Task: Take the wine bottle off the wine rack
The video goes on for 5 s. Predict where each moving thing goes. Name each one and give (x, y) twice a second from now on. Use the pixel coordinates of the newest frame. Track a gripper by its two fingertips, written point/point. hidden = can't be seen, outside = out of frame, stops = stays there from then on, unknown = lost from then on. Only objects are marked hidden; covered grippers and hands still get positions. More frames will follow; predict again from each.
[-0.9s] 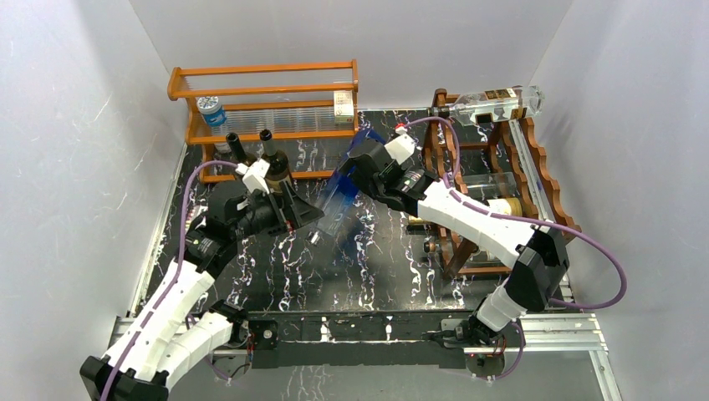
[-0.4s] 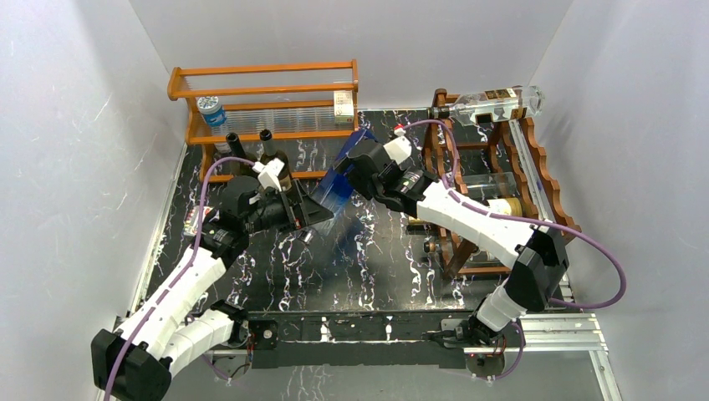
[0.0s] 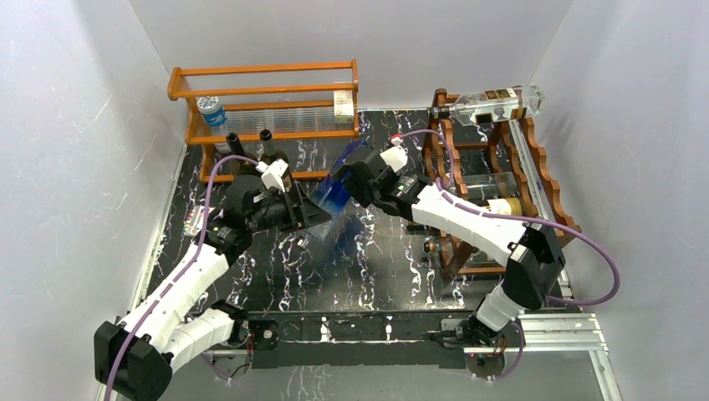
blue square glass bottle: (336, 189) (328, 212) (323, 231) (319, 234) (314, 244) (314, 244) (315, 239) (333, 222) (342, 201) (325, 170) (317, 160)
robot's left gripper: (317, 220)/(329, 216) (304, 242)/(319, 236) (305, 249)/(318, 237) (309, 255)/(316, 235) (306, 258)/(311, 236) (307, 257)/(311, 235) (302, 243)/(313, 211) (235, 154)/(266, 140) (210, 135)/(251, 126) (177, 165)/(216, 147) (177, 164)/(216, 146)
robot's right gripper: (333, 173)/(350, 189) (329, 187)/(353, 205) (328, 212)/(353, 197) (332, 244)/(341, 210) (309, 261)/(311, 227) (307, 251)/(315, 224) (313, 243)/(326, 218) (332, 229)/(352, 210) (333, 188)/(357, 183) (308, 164)/(331, 160) (304, 157)/(328, 156)

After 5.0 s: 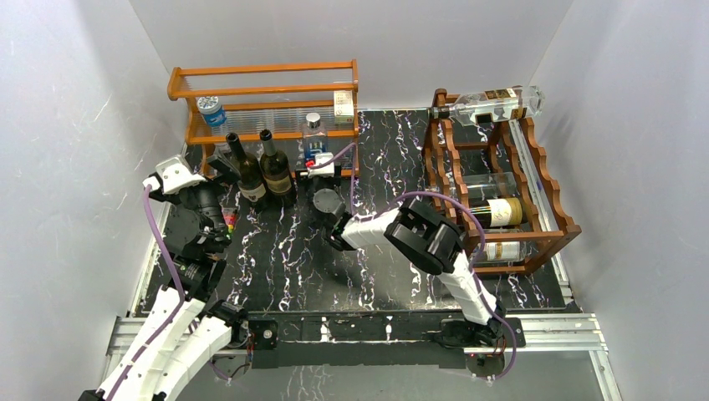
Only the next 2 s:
blue square glass bottle: (317, 160) (308, 161) (302, 163) stops
robot's right gripper: (305, 158)/(329, 157) (296, 160)/(319, 159) (291, 161)/(317, 160) (288, 172)/(320, 165) (307, 205)/(336, 186)

